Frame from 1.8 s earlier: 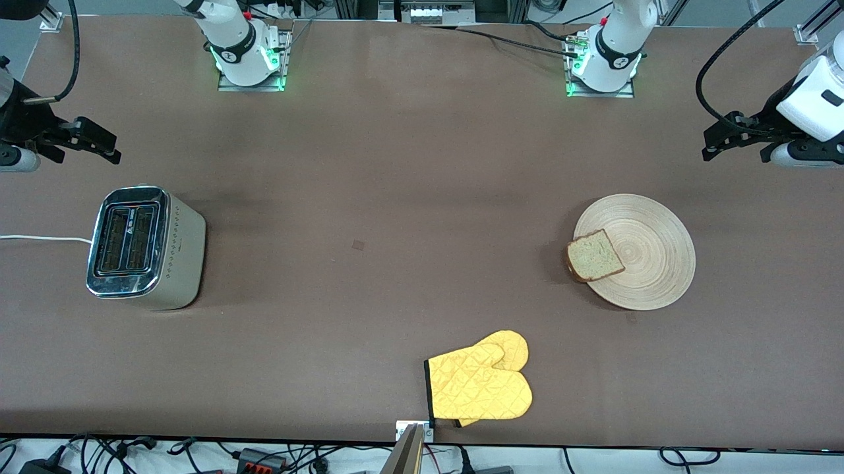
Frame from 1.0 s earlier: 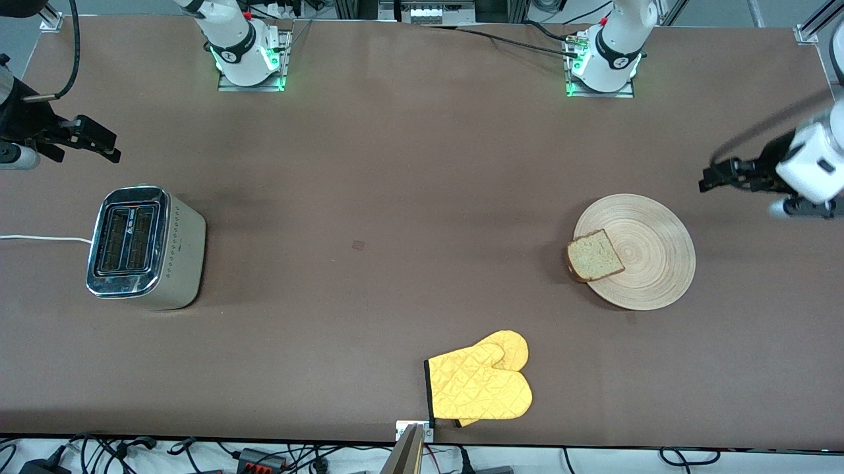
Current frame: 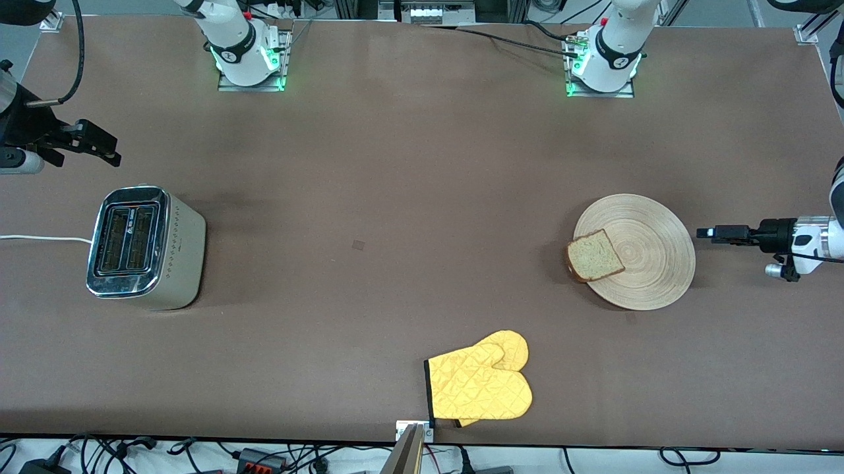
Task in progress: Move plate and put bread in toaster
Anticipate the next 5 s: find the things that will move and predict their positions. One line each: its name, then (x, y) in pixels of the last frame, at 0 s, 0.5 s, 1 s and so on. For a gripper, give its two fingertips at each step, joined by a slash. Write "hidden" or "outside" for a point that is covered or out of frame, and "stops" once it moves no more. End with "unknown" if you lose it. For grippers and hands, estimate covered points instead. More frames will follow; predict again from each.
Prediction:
round wooden plate: (634, 252) (634, 251) (630, 250) (592, 252) (514, 249) (458, 242) (412, 236) (396, 238) stops
slice of bread: (595, 255) (595, 256) (589, 257) (552, 256) (474, 248) (417, 241) (372, 233) (358, 235) stops
robot's left gripper: (697, 234)/(710, 240) (672, 242)/(680, 247) (666, 239)/(669, 241) (637, 241)/(637, 242) (553, 244)/(553, 245) (473, 234)/(474, 234) (438, 231)/(439, 232) (437, 235)/(438, 236) (444, 240)/(449, 244) (504, 256)/(508, 260) (589, 245)/(595, 250)
robot's right gripper: (66, 161)/(117, 161) (67, 163)/(118, 163) (67, 164)/(118, 165) (67, 165)/(118, 165) (70, 168)/(120, 169) (159, 205)/(202, 202) (225, 226)/(262, 220) (259, 227)/(288, 224) (281, 231)/(308, 229) (307, 237)/(332, 235) (318, 239)/(341, 238)

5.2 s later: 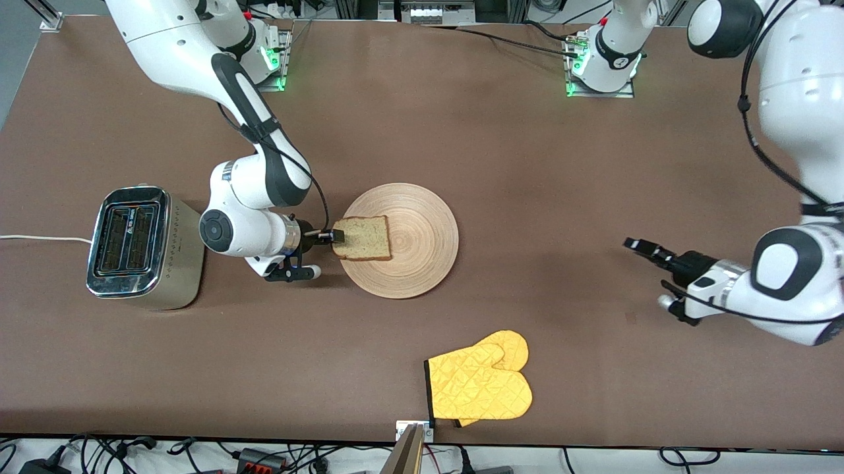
slice of bread: (361, 238) (361, 238) (363, 241) (326, 242) (228, 231) (142, 227) (123, 231) (120, 235) (120, 238) (127, 237) (130, 238)
robot's left gripper: (627, 241)/(637, 248) (703, 215)/(745, 233) (720, 211)/(769, 228) (704, 198)/(756, 207) (700, 186)/(751, 184) (693, 188)/(741, 186) (701, 187)/(748, 186) (695, 185)/(743, 185) (695, 184)/(744, 183) (692, 183)/(742, 183) (688, 182)/(738, 183)
robot's right gripper: (319, 240)/(342, 239) (330, 240)/(341, 240) (337, 241)/(339, 241) (303, 240)/(306, 240) (199, 223)/(202, 223) (106, 210)/(110, 210) (89, 214)/(93, 214) (83, 215)/(88, 215) (87, 221)/(91, 221) (95, 220)/(100, 220) (101, 224)/(105, 224)

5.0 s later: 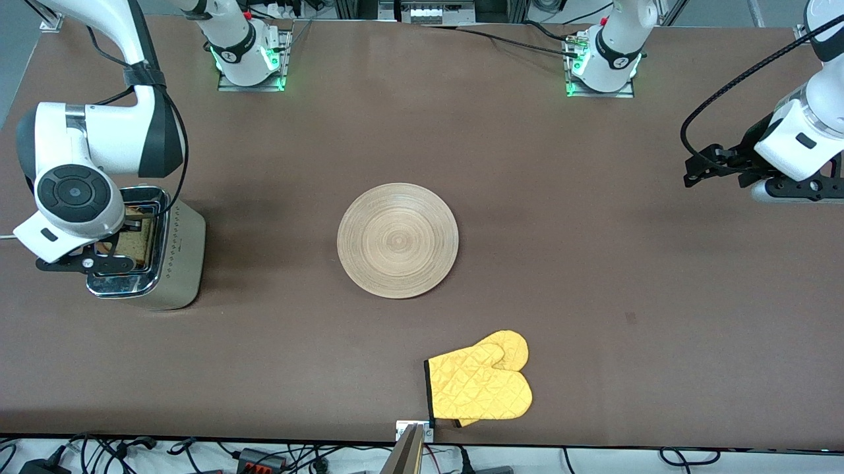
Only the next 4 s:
robot's right gripper: (101, 224)/(106, 225) (85, 221)/(129, 226) (99, 206)/(149, 214) (79, 208)/(130, 211) (48, 206)/(99, 210) (57, 181)/(107, 183) (66, 152)/(115, 155) stops

